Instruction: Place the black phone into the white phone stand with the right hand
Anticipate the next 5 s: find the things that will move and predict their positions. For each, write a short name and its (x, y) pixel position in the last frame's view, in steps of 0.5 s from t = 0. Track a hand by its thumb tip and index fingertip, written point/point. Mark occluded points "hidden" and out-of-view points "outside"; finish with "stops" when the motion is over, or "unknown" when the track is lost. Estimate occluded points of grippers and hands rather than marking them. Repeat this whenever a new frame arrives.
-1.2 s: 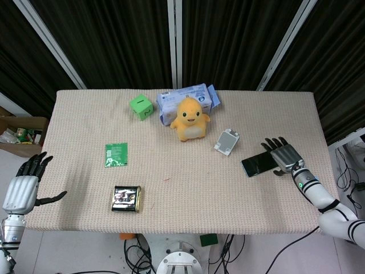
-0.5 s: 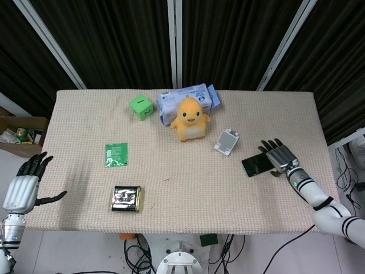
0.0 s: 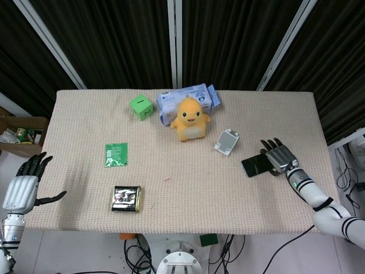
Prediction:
black phone: (262, 163) (259, 167) (260, 166) (263, 164) (254, 150) (243, 130) (237, 132) (233, 133) (231, 134) stops
left robot hand: (66, 192)/(52, 156) (66, 192)/(52, 156) (65, 192)/(51, 157) (65, 192)/(51, 157) (62, 193)/(46, 158) (56, 194)/(39, 158) stops
right robot hand: (270, 171)/(261, 151) (268, 174)/(261, 154) (269, 173)/(261, 152) (273, 172)/(264, 151) (266, 154)/(252, 138) (254, 129)/(230, 123) (248, 136)/(223, 127) (244, 137)/(219, 129) (242, 137)/(217, 130) (241, 139)/(217, 132) (242, 140)/(217, 133)

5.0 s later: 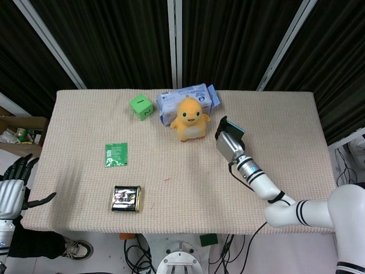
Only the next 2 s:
right robot hand: (242, 140)/(217, 133) (244, 141)/(216, 130) (244, 141)/(216, 124) (229, 146)/(219, 127) (283, 179)/(283, 148)

